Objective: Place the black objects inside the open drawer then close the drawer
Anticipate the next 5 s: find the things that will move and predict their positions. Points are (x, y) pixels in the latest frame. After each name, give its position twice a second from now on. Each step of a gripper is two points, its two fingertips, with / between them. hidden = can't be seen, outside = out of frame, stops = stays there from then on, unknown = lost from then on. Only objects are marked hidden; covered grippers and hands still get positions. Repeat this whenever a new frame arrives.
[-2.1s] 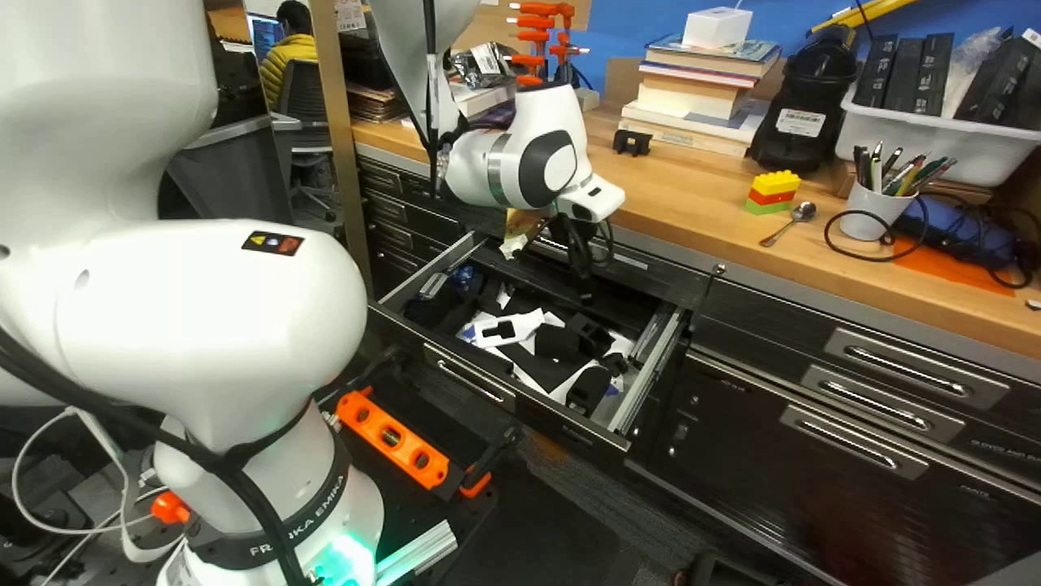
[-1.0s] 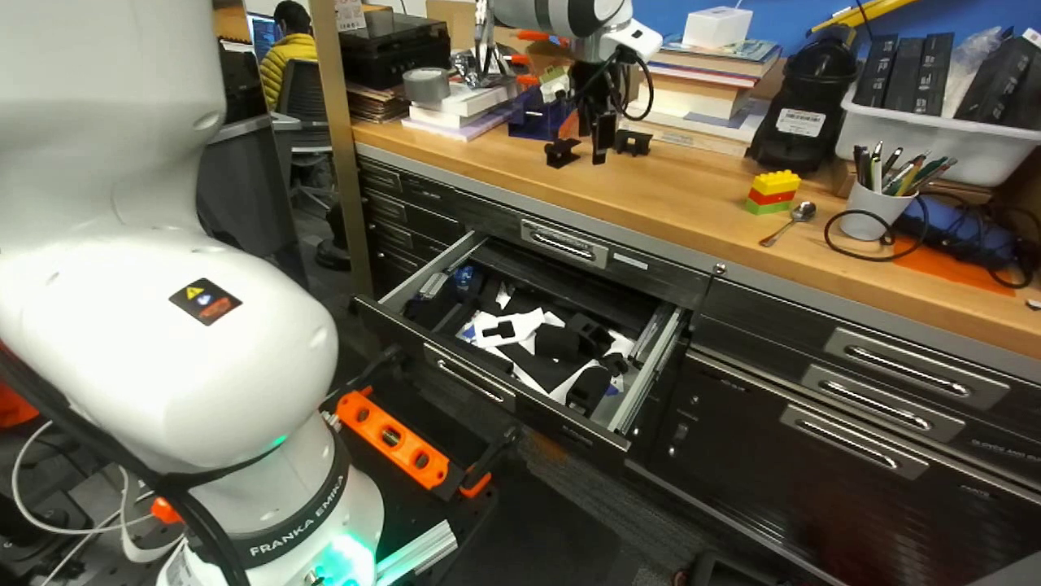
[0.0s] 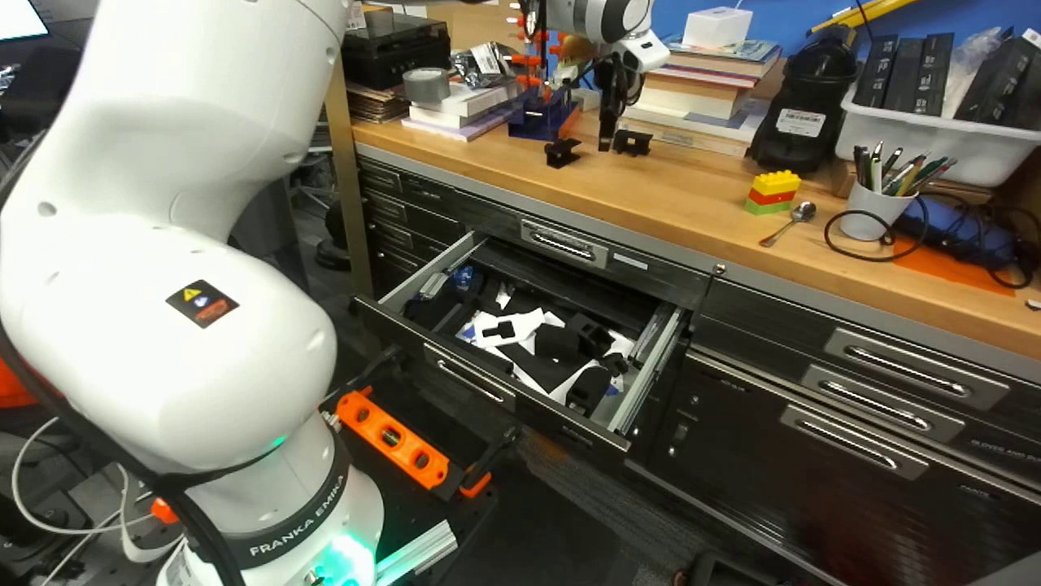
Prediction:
black rectangular bracket: (631, 143) (631, 143) (631, 143) (629, 142) (626, 142) (625, 141) (625, 143) (629, 150) (633, 159) (610, 167) (578, 195)
gripper: (605, 150)/(607, 126) (621, 140)/(625, 115) (635, 147)/(642, 120) (634, 149)/(640, 122) (623, 154)/(622, 129) (624, 154)/(620, 133) (625, 150)/(623, 144) (629, 157)/(627, 154) (641, 172)/(638, 169) (617, 179)/(614, 177) (585, 197)/(582, 194)

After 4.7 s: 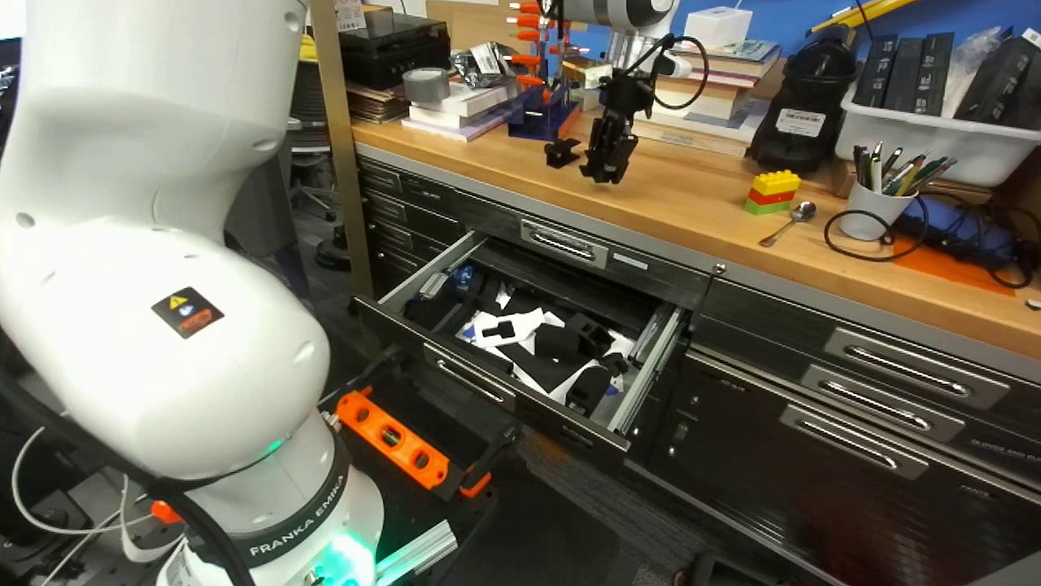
black rectangular bracket: (600, 169) (567, 209) (530, 260) (503, 319) (515, 328) (538, 341) (547, 350) stops
gripper: (606, 183)/(603, 181) (574, 209)/(572, 207) (538, 275)/(538, 272) (503, 338)/(504, 334) (519, 338)/(519, 334) (540, 356)/(540, 352) (545, 367)/(546, 363) (548, 370)/(549, 363) (552, 378)/(559, 353) (559, 363)/(566, 333) (570, 304)/(570, 274)

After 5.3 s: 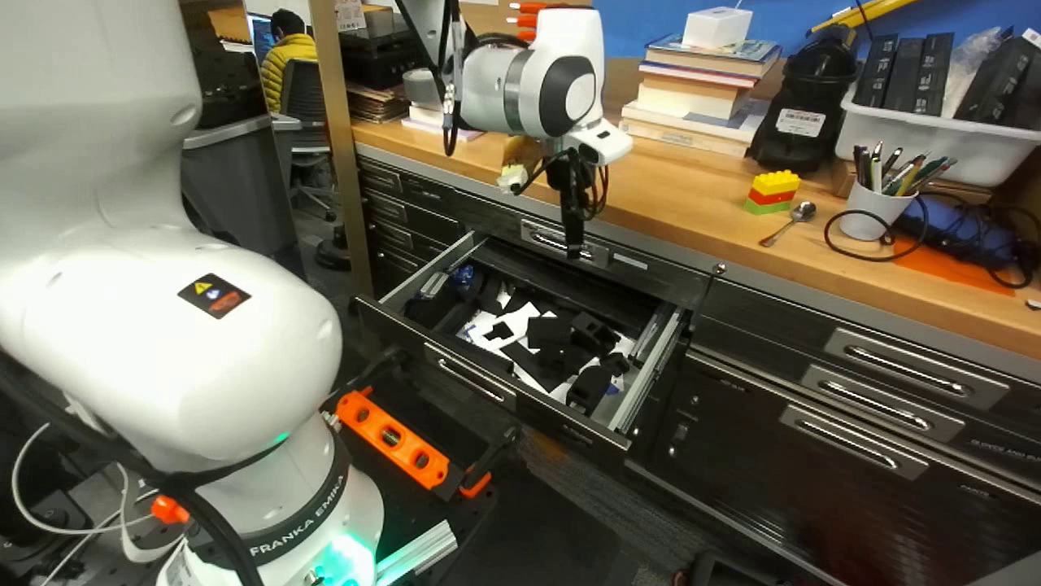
black angular bracket: hidden (561, 153) (561, 153) (561, 153) (561, 153) (561, 153) (561, 153) (561, 153) (562, 154) (569, 162) (577, 170)
gripper: (575, 257)/(571, 230) (579, 206)/(562, 181) (562, 171)/(533, 150) (559, 157)/(527, 139) (570, 156)/(538, 138) (583, 157)/(551, 141) (589, 164)/(556, 149) (589, 167)/(557, 152) (589, 171)/(558, 157) (584, 170)/(571, 163) (587, 174)/(576, 169)

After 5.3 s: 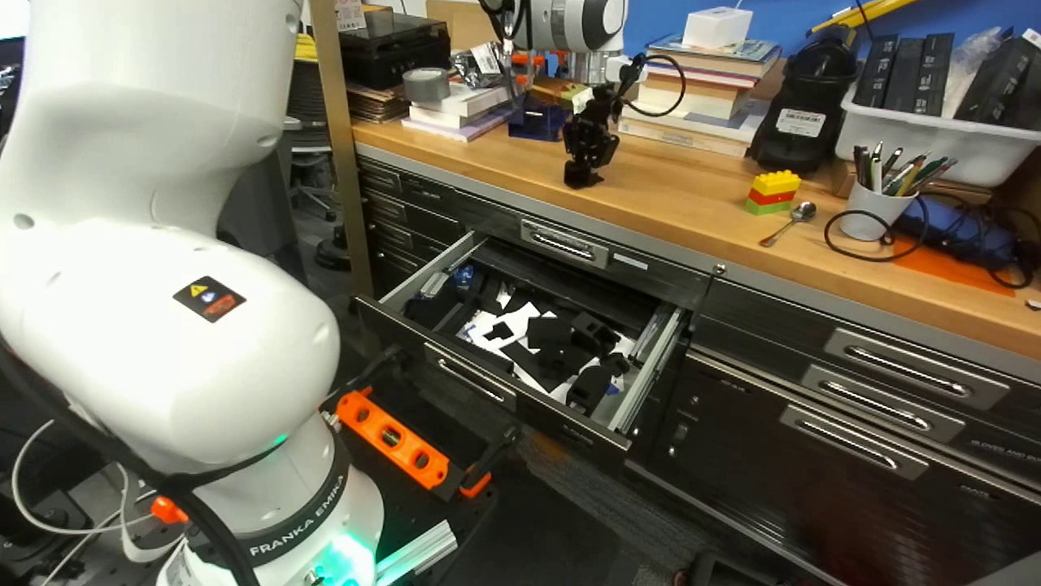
black angular bracket: (581, 174) (559, 203) (527, 241) (501, 273) (489, 291) (490, 309) (495, 324) (501, 332) stops
gripper: (592, 184)/(582, 179) (577, 211)/(569, 205) (536, 254)/(534, 245) (506, 288)/(509, 277) (498, 302)/(504, 290) (494, 322)/(503, 311) (493, 341)/(502, 329) (500, 344)/(508, 332) (499, 348)/(517, 322) (498, 332)/(518, 304) (488, 319)/(510, 296)

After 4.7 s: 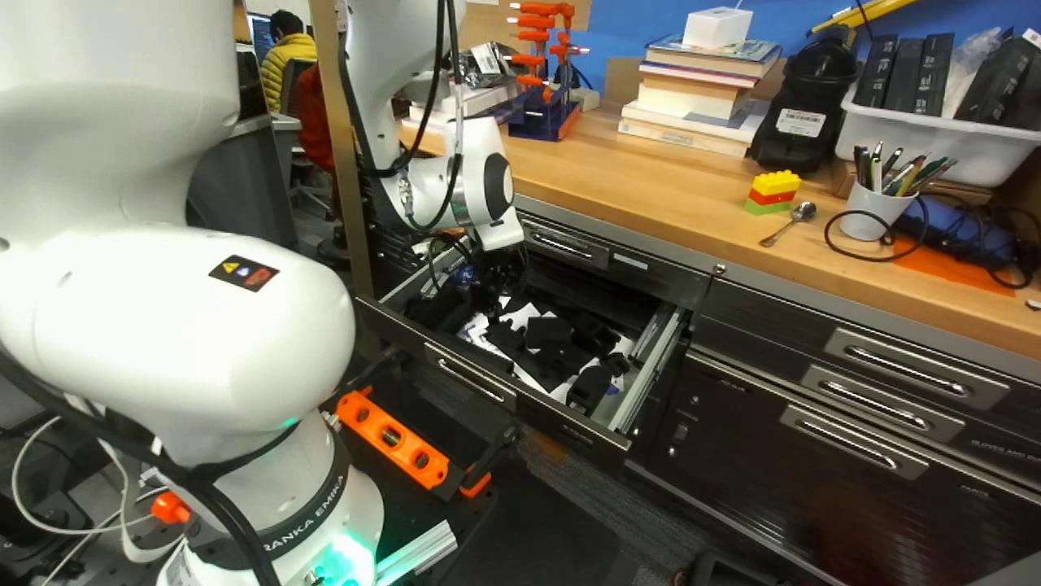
black rectangular bracket: (550, 356) (550, 356) (550, 356) (550, 356) (555, 350) (562, 340) (575, 323) (589, 307) (595, 300) stops
black angular bracket: (504, 334) (504, 334) (504, 334) (504, 334) (510, 328) (518, 320) (532, 305) (546, 290) (553, 284) stops
black drawer with silver handle: (525, 343) (525, 343) (525, 343) (525, 343) (530, 338) (538, 330) (550, 316) (562, 301) (567, 295) stops
gripper: (496, 324)/(516, 296) (483, 322)/(506, 300) (469, 345)/(495, 325) (465, 369)/(491, 349) (469, 378)/(494, 353) (483, 365)/(509, 336) (500, 338)/(523, 306) (513, 317)/(531, 285) (523, 301)/(537, 267) (539, 321)/(551, 285) (516, 341)/(527, 315)

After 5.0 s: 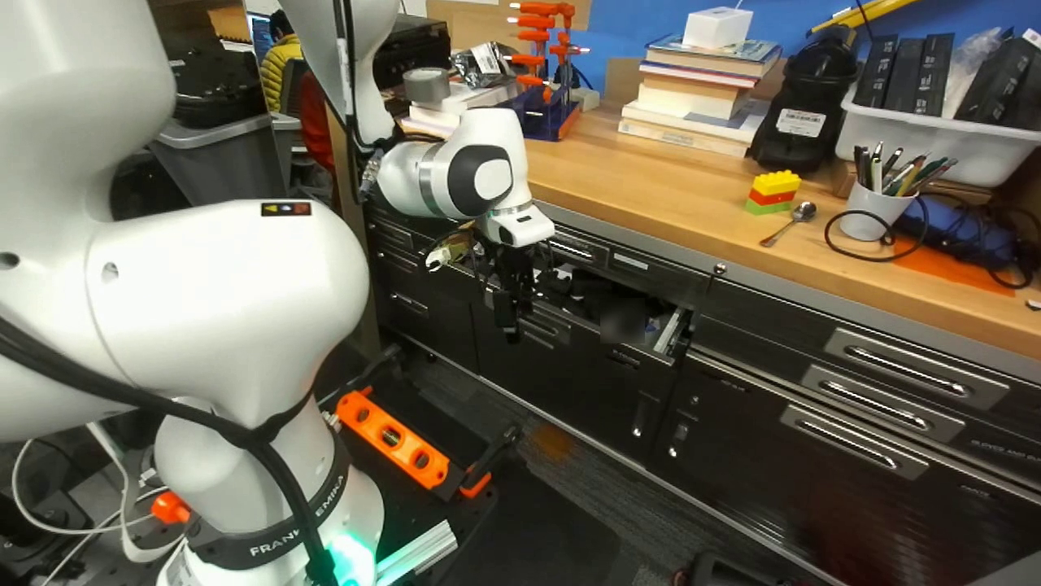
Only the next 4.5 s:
black drawer with silver handle: (569, 293) (569, 293) (570, 292) (572, 291) (573, 289) (578, 282) (584, 276) stops
gripper: (516, 341)/(527, 315) (498, 339)/(505, 320) (488, 352)/(497, 334) (494, 366)/(505, 346) (492, 364)/(513, 340) (501, 341)/(524, 315) (508, 324)/(530, 297) (510, 322)/(531, 295) (513, 348)/(534, 319) (511, 362)/(526, 327)

